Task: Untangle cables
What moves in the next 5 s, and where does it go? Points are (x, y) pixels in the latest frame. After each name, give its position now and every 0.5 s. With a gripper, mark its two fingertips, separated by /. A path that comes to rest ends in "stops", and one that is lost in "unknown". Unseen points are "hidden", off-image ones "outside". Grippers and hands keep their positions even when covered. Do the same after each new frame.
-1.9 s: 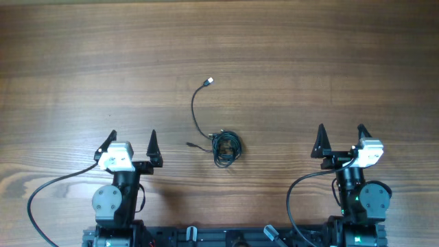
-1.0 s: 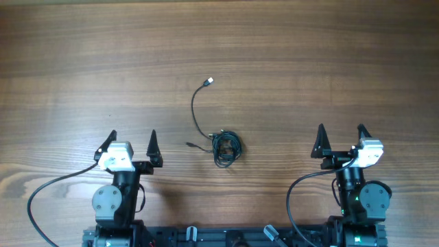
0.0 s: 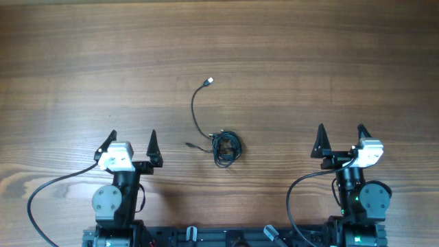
tangled black cables: (221, 141) (221, 141) (221, 141) (221, 141) (221, 141) (221, 141) (221, 141) (221, 139) (219, 135) (216, 132) (214, 131)
robot's left gripper: (116, 131)/(153, 131) (122, 129)/(158, 132) (126, 133)/(157, 132) (132, 125)/(160, 121) (162, 120)/(185, 118) (178, 138)/(195, 128) (195, 154)/(213, 142) (217, 160)/(221, 157) (216, 138)/(216, 138) (200, 138)/(222, 152) (205, 127)/(227, 131)

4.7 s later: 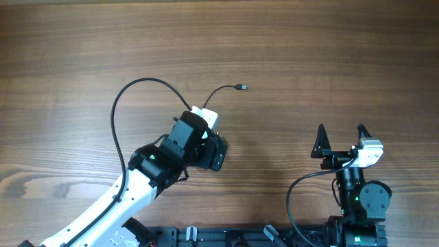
tangled black cables: (214, 132) (215, 130) (216, 128) (218, 121) (227, 127) (233, 144) (233, 141) (229, 126) (219, 122) (205, 120) (215, 133)
robot's left gripper: (195, 135)/(225, 149) (210, 135)/(227, 132) (221, 146)/(230, 141) (231, 130)/(231, 130) (229, 139)/(230, 139) (234, 161)/(234, 161) (241, 155)/(241, 155) (230, 138)/(230, 138) (221, 123)/(221, 123) (206, 108)/(206, 108) (220, 123)/(220, 123)
robot's right gripper: (321, 125)/(358, 125) (321, 125)/(358, 125) (321, 125)/(358, 125) (321, 125)/(358, 125) (321, 125)/(358, 125) (321, 125)/(358, 125) (306, 130)/(315, 132) (290, 136)/(299, 139) (277, 126)/(281, 130) (234, 154)/(240, 146) (226, 144)/(233, 134)

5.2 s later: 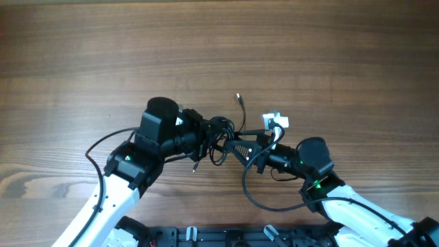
tangled black cables: (220, 137) (219, 147) (216, 157) (213, 170) (213, 174) (215, 174) (222, 169) (218, 173) (214, 177) stops
robot's left gripper: (224, 126)/(224, 126) (216, 121)/(216, 121) (168, 116)/(170, 100) (181, 126)/(194, 118) (198, 141)/(210, 131) (222, 157)/(224, 155) (205, 138)/(205, 138) (196, 130)/(204, 123) (193, 153)/(199, 146) (186, 196)/(197, 190) (196, 200)/(208, 190)
robot's right gripper: (227, 142)/(232, 135) (227, 139)/(227, 138) (225, 156)/(225, 155) (225, 174)/(225, 173) (226, 176)/(226, 175) (226, 175)/(226, 174) (224, 164)/(224, 163) (222, 178)/(229, 155) (227, 154)/(241, 140) (237, 144)/(253, 138) (237, 144)/(253, 138)

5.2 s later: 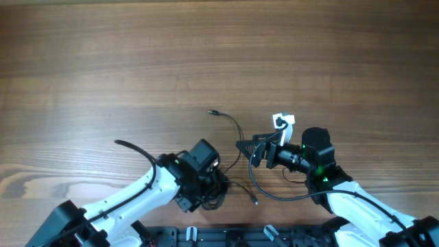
tangled black cables: (215, 180) (214, 163) (214, 145) (208, 135) (203, 126) (219, 138) (223, 141) (205, 140) (187, 135) (206, 137) (226, 139)
robot's left gripper: (200, 204)/(210, 196) (204, 177)/(204, 177) (199, 144)/(199, 144) (196, 145)/(196, 145) (191, 129)/(191, 129) (209, 140)/(209, 140) (217, 145)/(217, 145) (186, 142)/(186, 142) (161, 131)/(162, 131) (202, 130)/(202, 130) (213, 138)/(214, 138)
robot's right gripper: (237, 144)/(253, 138) (236, 148)/(245, 142) (227, 152)/(233, 143) (226, 146)/(232, 135) (227, 143)/(234, 133) (225, 140)/(232, 131) (230, 131)/(233, 129) (236, 130)/(236, 130) (250, 119)/(254, 119) (239, 132)/(244, 132) (240, 126)/(243, 126)

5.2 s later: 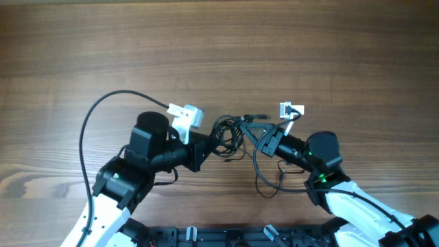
tangled black cables: (234, 139) (215, 129) (195, 119) (222, 122) (245, 127) (257, 122) (278, 117) (278, 122) stops
robot's left gripper: (219, 142)/(219, 142) (179, 117)/(179, 118) (168, 115)/(168, 115) (204, 114)/(205, 114) (237, 127)/(237, 127) (199, 106)/(200, 106) (141, 111)/(145, 104) (171, 120)/(188, 103) (178, 122)/(196, 106) stops
robot's right gripper: (242, 124)/(242, 124) (274, 108)/(274, 109) (291, 101)/(296, 108) (256, 124)/(261, 122) (250, 123)/(250, 123) (263, 119)/(263, 119) (306, 99)/(307, 100) (279, 114)/(287, 128) (283, 136)/(292, 161) (299, 106)/(311, 122) (278, 114)/(292, 132)

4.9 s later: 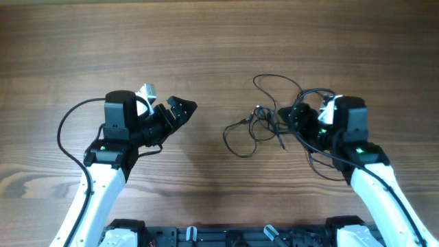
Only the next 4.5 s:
tangled black cables: (279, 123) (278, 126) (278, 128) (277, 128) (276, 129) (274, 129) (278, 128) (284, 130) (283, 129) (279, 126)
robot's left gripper: (177, 122)/(196, 106) (177, 122)/(196, 106) (177, 122)/(196, 106) (177, 122)/(196, 106) (178, 122)/(196, 106) (191, 124)/(212, 114) (193, 124)/(213, 116) (193, 126)/(214, 117) (189, 125)/(210, 114) (189, 124)/(210, 114)
robot's right gripper: (279, 112)/(293, 129) (279, 122)/(293, 144) (287, 125)/(295, 140) (280, 113)/(294, 128) (266, 109)/(267, 109) (222, 90)/(223, 90) (245, 46)/(245, 46) outside (277, 34)/(279, 33) (273, 72)/(298, 75)

